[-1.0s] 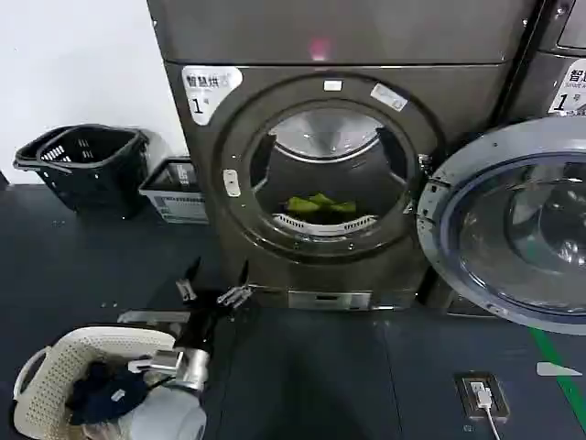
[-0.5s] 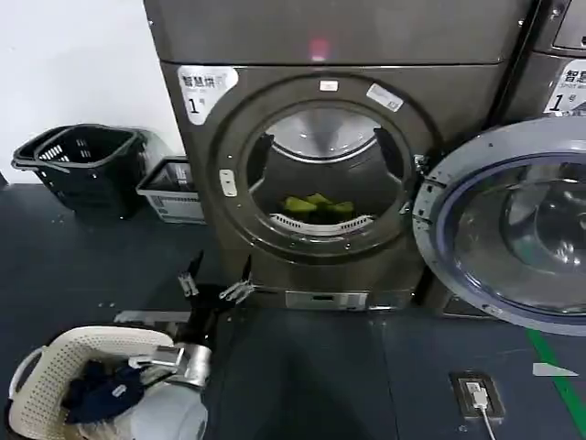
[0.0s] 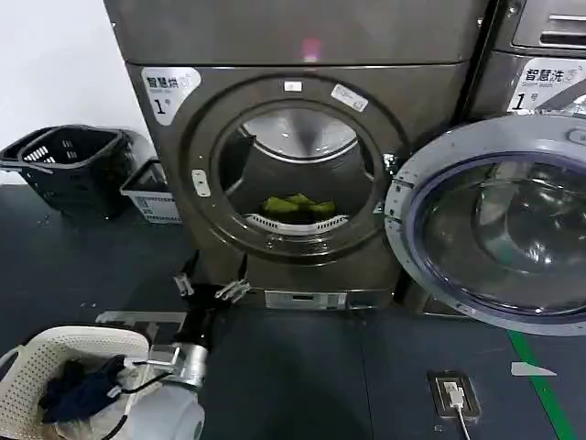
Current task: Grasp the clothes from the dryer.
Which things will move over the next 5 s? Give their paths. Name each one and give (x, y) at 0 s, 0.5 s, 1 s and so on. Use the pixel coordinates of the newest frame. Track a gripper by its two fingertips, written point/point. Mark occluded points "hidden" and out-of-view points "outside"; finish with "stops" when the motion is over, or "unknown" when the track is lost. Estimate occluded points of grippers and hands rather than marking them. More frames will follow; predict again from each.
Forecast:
yellow-green cloth: (299, 208) (285, 207) (269, 208) (266, 212) (265, 218) (264, 228) (262, 236) stops
black two-finger gripper: (198, 249)/(245, 253) (191, 248)/(239, 251) (187, 245)/(236, 248) (190, 241)/(238, 245) (194, 238)/(241, 242) (193, 238)/(241, 243) (197, 231)/(244, 235) (218, 198)/(257, 201) (258, 193)/(287, 202) (260, 241)/(284, 230) (255, 255)/(277, 241)

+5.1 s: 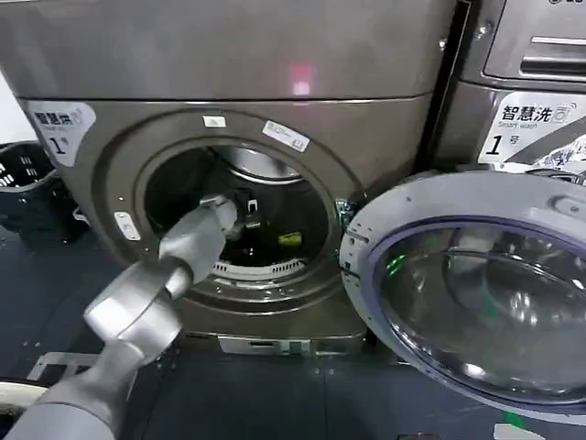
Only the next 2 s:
yellow-green cloth: (265, 238) (272, 240) (273, 238) (287, 228) (270, 190)
black two-finger gripper: (255, 256)/(276, 242) (265, 250)/(276, 244) (270, 244)/(278, 239) (303, 218)/(309, 222) (267, 168)/(275, 170)

